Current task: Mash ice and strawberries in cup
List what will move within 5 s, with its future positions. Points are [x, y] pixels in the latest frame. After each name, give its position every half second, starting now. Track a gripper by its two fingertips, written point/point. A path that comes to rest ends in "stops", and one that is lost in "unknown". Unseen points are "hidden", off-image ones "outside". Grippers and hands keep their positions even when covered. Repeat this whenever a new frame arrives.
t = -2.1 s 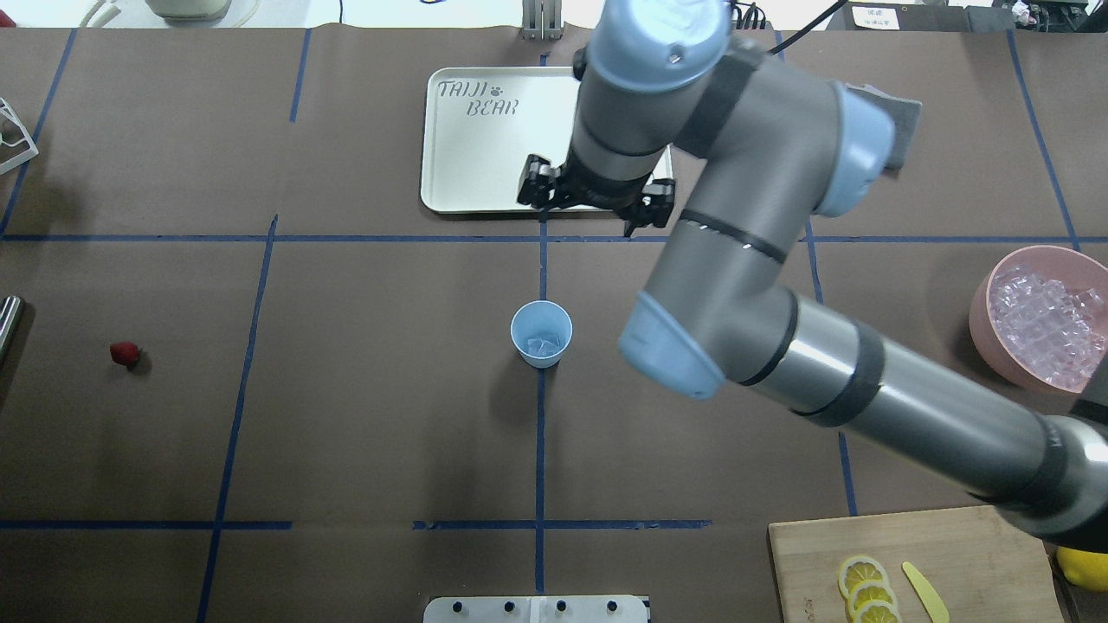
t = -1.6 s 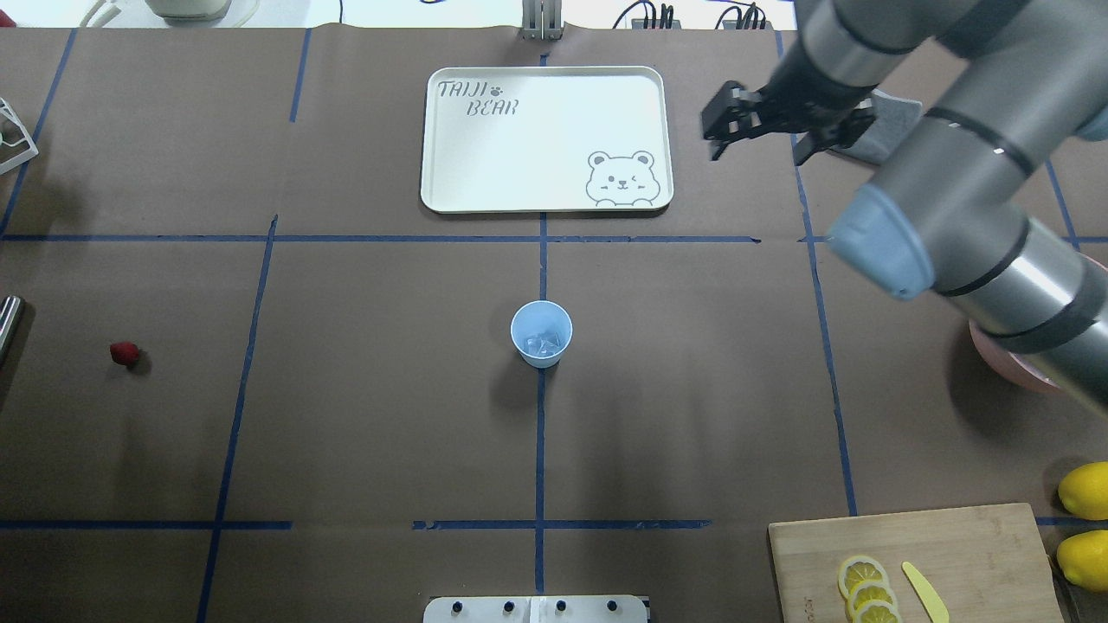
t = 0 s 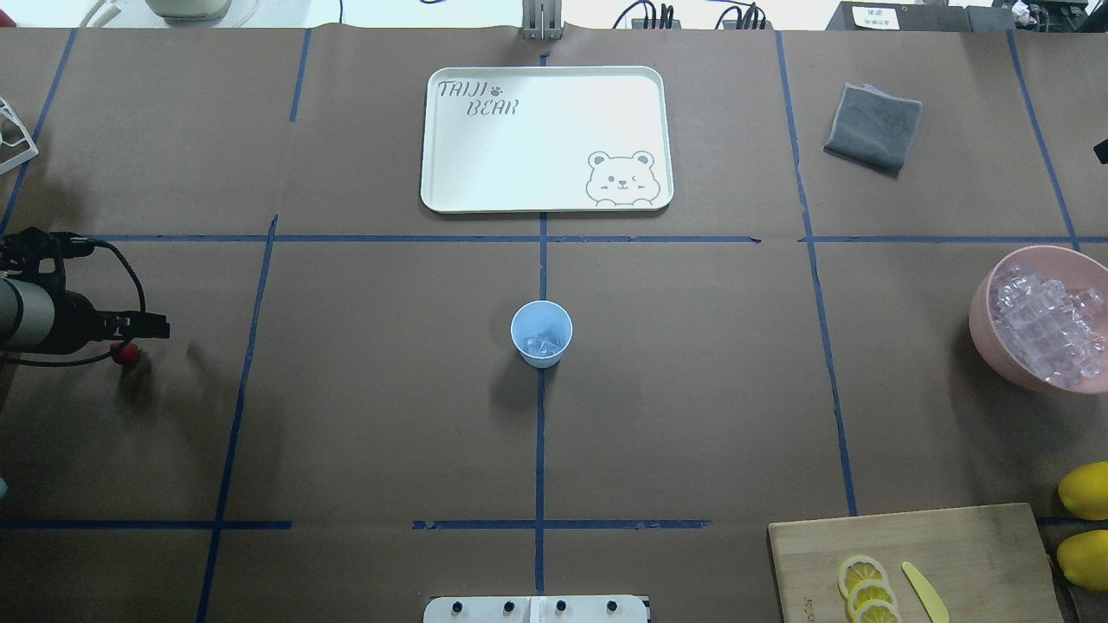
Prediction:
red strawberry: [125, 353] [125, 353] [125, 353] [125, 353] [125, 353] [129, 355] [168, 339] [285, 310] [394, 305] [490, 314] [526, 320]
robot's left gripper: [106, 334]/[168, 331] [98, 339]/[161, 337] [91, 346]/[154, 343] [97, 350]/[156, 348] [110, 350]/[152, 349] [126, 350]/[147, 350] [158, 339]/[181, 338] [274, 298]/[300, 293] [420, 306]/[444, 299] [498, 310]/[521, 304] [519, 319]/[542, 313]
robot's right gripper: [1080, 169]/outside [1093, 172]/outside [1094, 172]/outside [1094, 172]/outside [1093, 172]/outside [1097, 174]/outside outside outside outside stops

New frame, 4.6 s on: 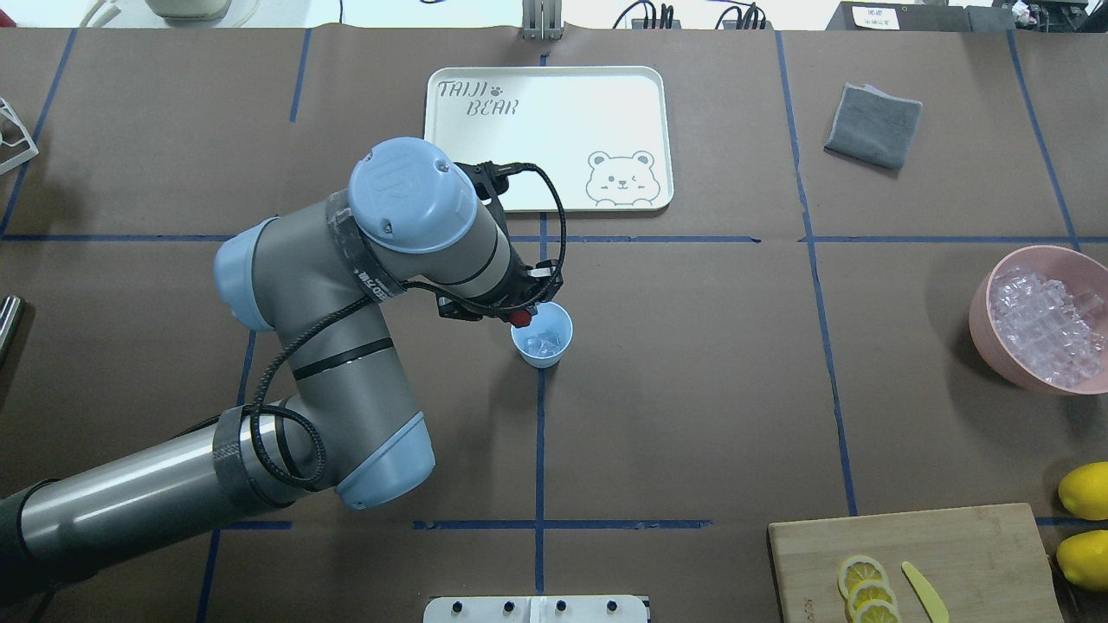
red strawberry: [519, 317] [529, 322] [534, 324] [533, 337] stops
robot's left gripper: [507, 313]/[530, 307] [520, 320]/[543, 314] [521, 320]/[544, 314] [513, 321]/[563, 309] [504, 321]/[571, 305] [482, 298]/[550, 283] [364, 260]/[434, 255] [184, 237]/[255, 240] outside/[68, 249] outside/[17, 285] outside/[9, 298]

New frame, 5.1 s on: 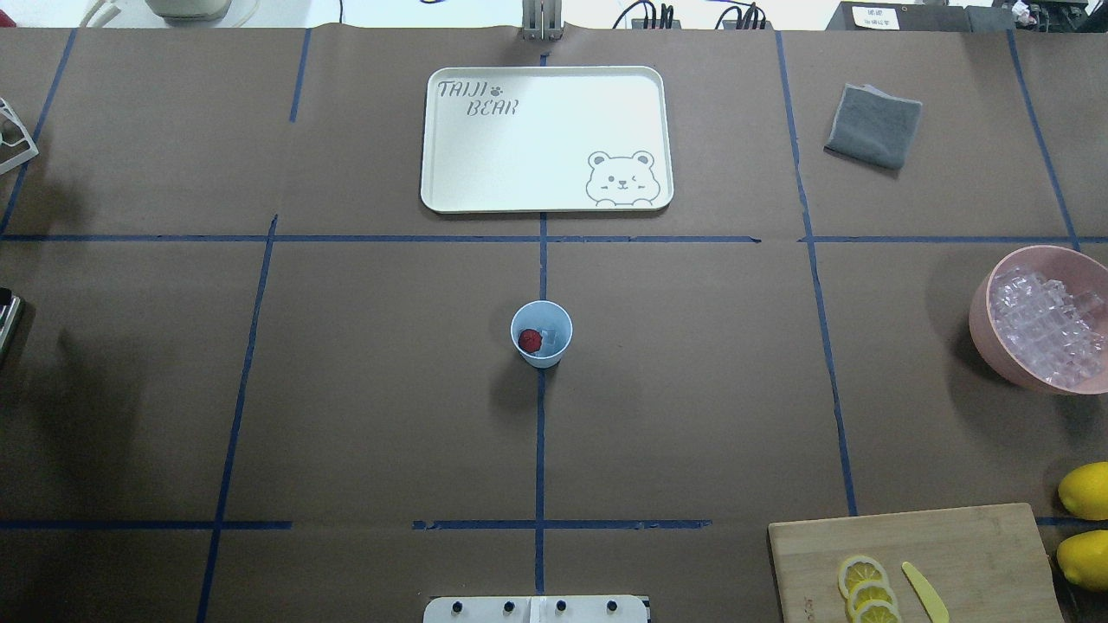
steel muddler with black tip: [0, 346] [0, 346] [0, 346] [0, 346] [0, 348] [2, 345] [3, 286] [43, 190] [126, 121] [267, 115] [398, 158]
robot's left gripper: outside/[10, 300] outside/[27, 316] outside/[27, 332] outside/[36, 342] outside/[35, 342] [5, 335]/[24, 336] [8, 275]/[27, 277] [51, 147]/[72, 153] [114, 50]/[136, 58] [260, 53]/[282, 60] [414, 135]/[434, 140]

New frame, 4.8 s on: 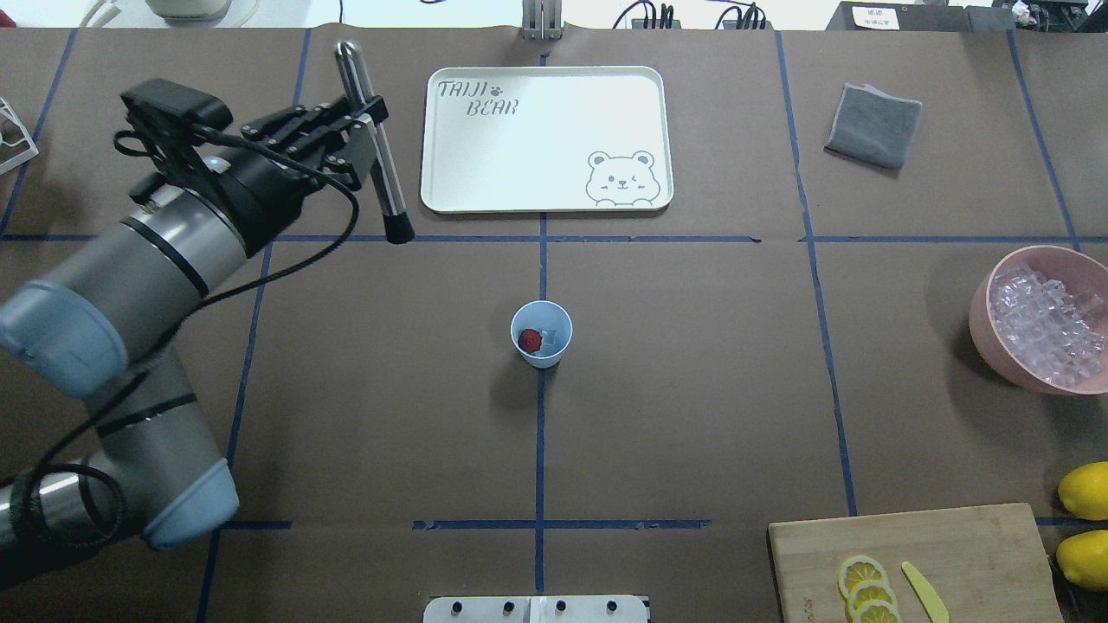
steel muddler with black tip: [376, 142] [429, 180] [473, 218] [501, 243] [529, 253] [537, 262] [541, 271] [543, 282] [546, 281] [549, 268] [503, 215]
robot's left gripper: [362, 99]/[383, 105] [439, 164]/[459, 170] [461, 178]/[483, 186] [500, 207]/[523, 217] [523, 215]/[545, 224] [531, 225]/[552, 234] [536, 234]/[557, 242] [538, 247]/[559, 256] [539, 247]/[561, 256] [542, 231]/[564, 240] [522, 183]/[545, 193]

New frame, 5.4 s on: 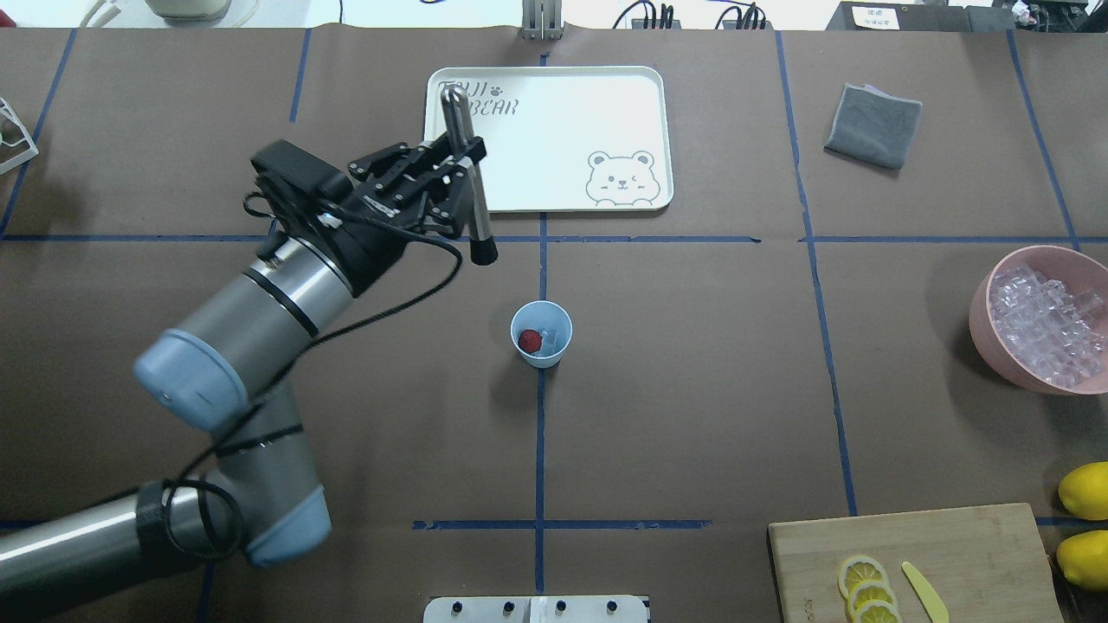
steel muddler with black tip: [469, 176] [374, 153] [272, 167] [151, 218] [65, 268] [6, 309] hidden hidden hidden [0, 322] [0, 322]
robot's left gripper: [460, 133]/[481, 142] [364, 108]/[380, 111] [268, 129]/[284, 124] [150, 181]/[167, 173] [54, 257]/[73, 255] [10, 292]/[30, 293] outside/[2, 305] outside outside/[4, 302] outside/[16, 298] outside

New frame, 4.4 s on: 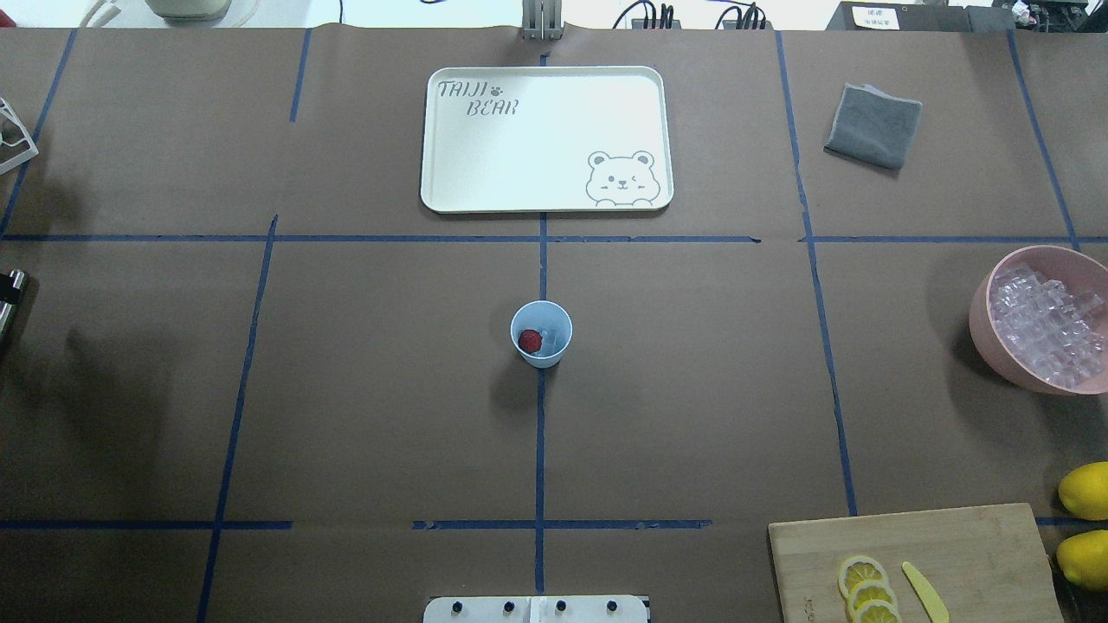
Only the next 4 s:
robot's left gripper: outside/[15, 299] outside outside outside outside outside stops

